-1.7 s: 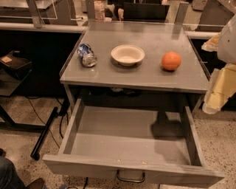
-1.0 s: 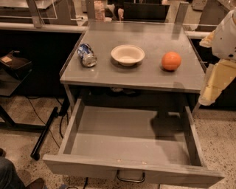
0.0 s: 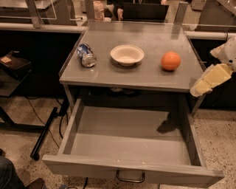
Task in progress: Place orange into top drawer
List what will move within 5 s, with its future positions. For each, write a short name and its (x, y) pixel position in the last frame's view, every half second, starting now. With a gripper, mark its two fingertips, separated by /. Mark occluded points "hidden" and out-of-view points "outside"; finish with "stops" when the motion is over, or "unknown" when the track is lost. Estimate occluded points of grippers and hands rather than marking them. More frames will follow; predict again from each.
robot gripper with yellow fingers: (193, 93)/(211, 52) (189, 91)/(209, 53) (180, 84)/(202, 53) (171, 78)/(197, 53) (169, 77)/(193, 53) (166, 74)/(188, 52) (163, 72)/(183, 52) (159, 68)/(176, 50) (158, 65)/(171, 51) (159, 64)/(168, 54) (160, 63)/(166, 55)

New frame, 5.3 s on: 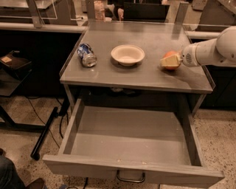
orange: (171, 61) (173, 60) (178, 61) (178, 62) (176, 73) (174, 84) (172, 87) (156, 102) (146, 113) (139, 122) (132, 129)
robot gripper with yellow fingers: (161, 63)/(166, 55) (163, 63)/(168, 55) (167, 65)/(173, 55) (166, 66)/(172, 56) (164, 77)/(170, 67) (162, 88)/(168, 78) (160, 90)/(166, 80) (145, 106)/(151, 96) (135, 117)/(141, 107) (128, 125)/(133, 116) (122, 133)/(128, 124)

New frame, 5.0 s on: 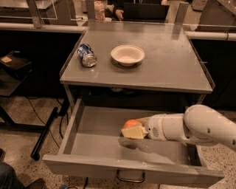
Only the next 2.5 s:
orange: (132, 129) (129, 131) (126, 131) (124, 130) stops
robot gripper with yellow fingers: (122, 133)/(128, 124) (120, 134)/(124, 126) (117, 134)/(122, 126) (115, 133)/(120, 125) (115, 133)/(120, 125) (113, 135)/(120, 124)

